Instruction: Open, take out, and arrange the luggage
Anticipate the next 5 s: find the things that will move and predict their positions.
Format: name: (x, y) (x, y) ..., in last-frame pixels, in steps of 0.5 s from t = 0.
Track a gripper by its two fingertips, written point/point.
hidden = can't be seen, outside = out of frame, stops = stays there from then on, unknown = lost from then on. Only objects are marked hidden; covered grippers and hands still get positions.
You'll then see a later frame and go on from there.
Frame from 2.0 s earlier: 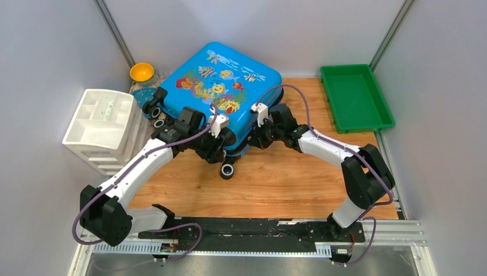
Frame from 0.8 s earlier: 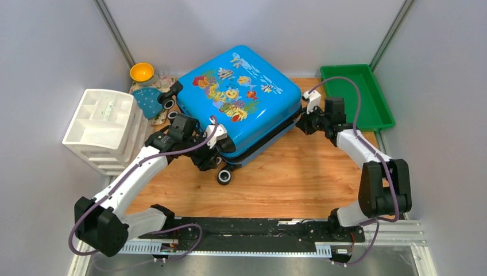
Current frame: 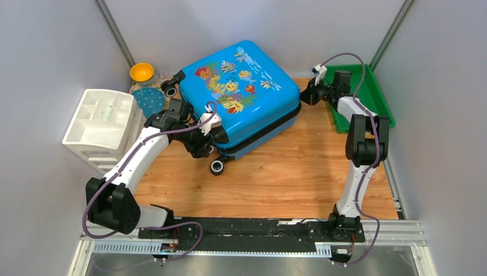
blue fish-print suitcase: (238, 101) (238, 99) (237, 99) (237, 99) (239, 99) (252, 99) (254, 99) (254, 99) (254, 99) (254, 99) (244, 104)
robot's left gripper: (202, 147)/(208, 155) (201, 144)/(207, 151) (188, 112)/(201, 119) (159, 102)/(172, 102) (179, 104)/(190, 106) (200, 89)/(208, 95) (177, 77)/(190, 82) (185, 94)/(196, 99) (184, 94)/(196, 98) (183, 96)/(195, 100) (185, 98)/(196, 102)
robot's right gripper: (298, 97)/(298, 97) (296, 94)/(304, 91) (298, 69)/(309, 66) (280, 83)/(290, 79) (291, 110)/(299, 105) (289, 150)/(297, 142) (260, 168)/(263, 156) (310, 106)/(321, 104) (310, 116)/(319, 119) (306, 116)/(306, 116) (290, 128)/(290, 128)

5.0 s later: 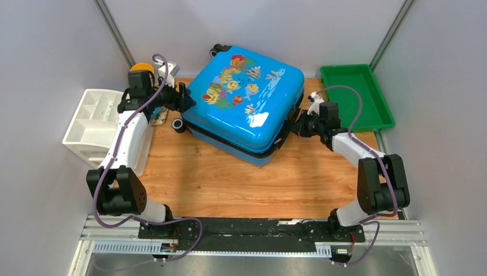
robot's left gripper: (185, 98)/(196, 102) (184, 98)/(195, 102) (152, 94)/(163, 86) (160, 97)/(169, 85) (170, 97)/(176, 86) (170, 83)/(173, 73) (171, 91)/(174, 81) (171, 96)/(174, 86) stops
robot's right gripper: (289, 129)/(289, 129) (279, 146)/(287, 142) (280, 145)/(288, 140) (283, 144)/(292, 138) (284, 145)/(294, 139) (288, 144)/(298, 136) (285, 153)/(294, 143) (270, 163)/(279, 153) (265, 155)/(270, 149) (267, 155)/(267, 155) (277, 147)/(278, 147)

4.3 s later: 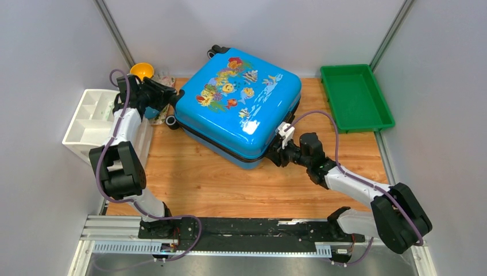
robot's left gripper: (171, 98)/(174, 89) (168, 95)/(172, 85) (169, 96)/(173, 87) (168, 92)/(173, 84) (169, 90)/(175, 83) (170, 90)/(178, 83) (168, 93)/(177, 87) (166, 101)/(176, 95) (165, 106)/(174, 100) (164, 110)/(173, 104) (169, 118)/(178, 110)
robot's right gripper: (264, 155)/(267, 152) (271, 152)/(271, 152) (286, 138)/(286, 138) (304, 108)/(304, 108) (298, 90)/(298, 90) (286, 86)/(286, 86) (283, 85)/(292, 80) (297, 74)/(313, 72) (289, 143)/(300, 151) (280, 144)/(285, 147) (288, 126)/(290, 128)

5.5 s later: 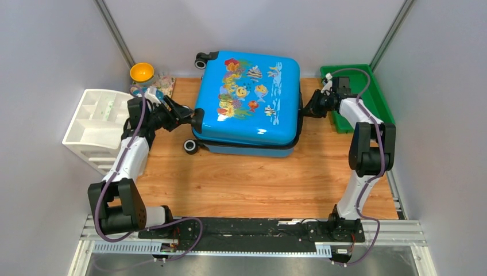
blue fish-print suitcase: (247, 104) (253, 104) (253, 103) (253, 101) (255, 100) (253, 90) (253, 79) (255, 76) stops
robot's left gripper: (186, 119)/(194, 112) (194, 120)/(200, 113) (195, 109)/(198, 99) (191, 84)/(192, 73) (191, 80)/(192, 69) (178, 85)/(179, 72) (170, 99)/(181, 92) (190, 117)/(202, 113) (206, 106)/(215, 106) (204, 110)/(214, 110) (199, 118)/(210, 117)
robot's right gripper: (302, 112)/(304, 113) (311, 88)/(322, 91) (305, 108)/(321, 95) (276, 163)/(282, 140) (260, 142)/(269, 122) (269, 82)/(287, 63) (277, 28)/(298, 13) (283, 38)/(302, 24) (285, 36)/(304, 22) (286, 34)/(305, 20) (287, 32)/(306, 18)

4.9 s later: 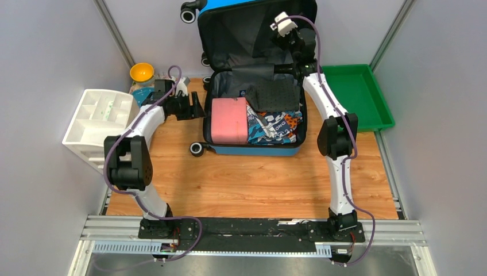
green plastic tray: (356, 98) (356, 98) (356, 98) (356, 98) (356, 98) (355, 100) (351, 113) (346, 125) stops
dark gray folded cloth: (273, 96) (274, 98) (271, 113) (271, 113) (271, 113) (271, 113) (271, 113) (271, 113) (273, 112) (276, 110) (277, 109)
pink pouch: (229, 120) (228, 121) (221, 135) stops
blue and orange patterned garment: (272, 118) (272, 120) (268, 135) stops
robot's left gripper: (196, 117)/(207, 115) (210, 124)/(210, 124) (202, 133)/(204, 133) (198, 139)/(206, 137) (184, 127)/(195, 123) (186, 109)/(196, 110) (222, 108)/(230, 114) (261, 118)/(263, 129) (271, 120)/(272, 128) (276, 117)/(276, 117) (275, 118)/(275, 118)
robot's right gripper: (287, 32)/(306, 19) (289, 35)/(308, 22) (294, 38)/(313, 24) (296, 71)/(314, 56) (337, 99)/(356, 96) (330, 117)/(341, 117) (330, 140)/(331, 140) (315, 138)/(329, 140) (300, 125)/(314, 131) (289, 114)/(303, 125) (286, 106)/(297, 119)

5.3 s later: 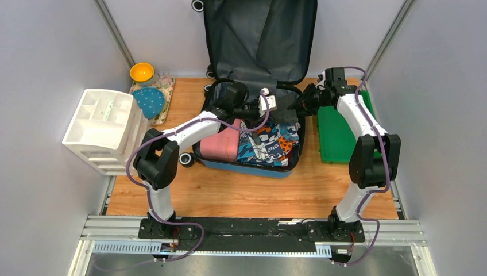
dark gray folded cloth: (277, 109) (290, 108) (327, 118) (348, 128) (353, 131) (359, 134) (360, 135) (351, 134) (345, 133) stops
robot's left gripper: (275, 119)/(275, 119) (269, 112)/(270, 123) (252, 118)/(255, 127) (251, 119)/(254, 128) (248, 120)/(253, 129) (246, 122)/(250, 130) (245, 122)/(249, 131) (245, 122)/(249, 131) (254, 128)/(256, 141) (257, 145)/(253, 159) (259, 151)/(253, 164)
robot's right gripper: (289, 108)/(291, 112) (309, 106)/(310, 106) (349, 119)/(350, 119) (369, 132)/(369, 132) (386, 128)/(387, 128) (368, 123)/(387, 123) (355, 135)/(365, 136) (326, 137)/(337, 137) (323, 117)/(337, 117) (292, 138)/(302, 128) (290, 144)/(300, 129)

